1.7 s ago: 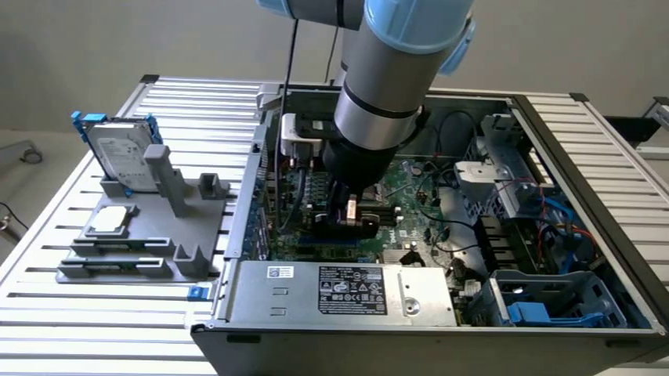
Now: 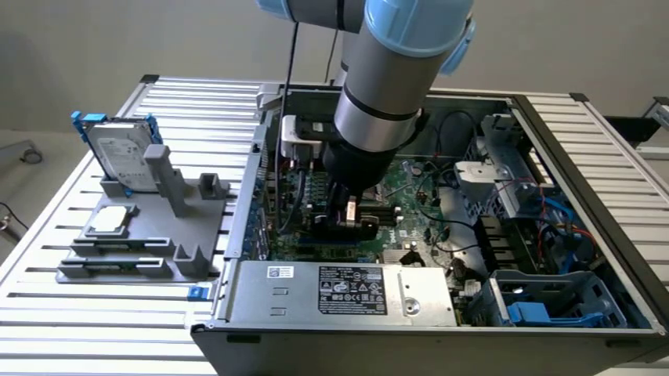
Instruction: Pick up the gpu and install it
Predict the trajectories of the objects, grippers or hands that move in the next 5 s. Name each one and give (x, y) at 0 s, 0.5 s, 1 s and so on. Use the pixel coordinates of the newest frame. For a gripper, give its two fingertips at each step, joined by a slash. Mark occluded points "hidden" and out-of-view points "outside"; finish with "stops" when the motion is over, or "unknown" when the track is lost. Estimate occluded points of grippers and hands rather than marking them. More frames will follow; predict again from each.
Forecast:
gripper: (329, 220)/(330, 230) (329, 220)/(330, 230) (329, 220)/(330, 230) (329, 221)/(330, 231) (329, 221)/(330, 231) (329, 218)/(330, 232) (329, 213)/(330, 227) (330, 204)/(331, 219) (330, 198)/(331, 212) (330, 198)/(330, 206) (330, 201)/(330, 201)

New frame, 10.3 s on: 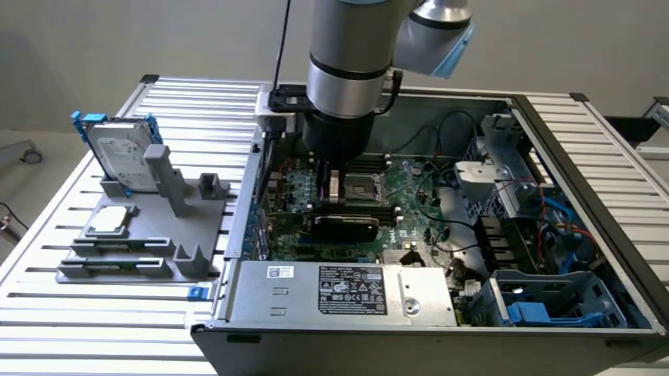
gripper: (323, 210)/(323, 210) (323, 211)/(323, 211) (323, 211)/(323, 212) (323, 212)/(323, 212) (324, 209)/(324, 209) (322, 204)/(322, 204) (315, 203)/(315, 203) (305, 204)/(305, 204) (297, 205)/(297, 206) (291, 206)/(291, 206) (286, 205)/(286, 206)

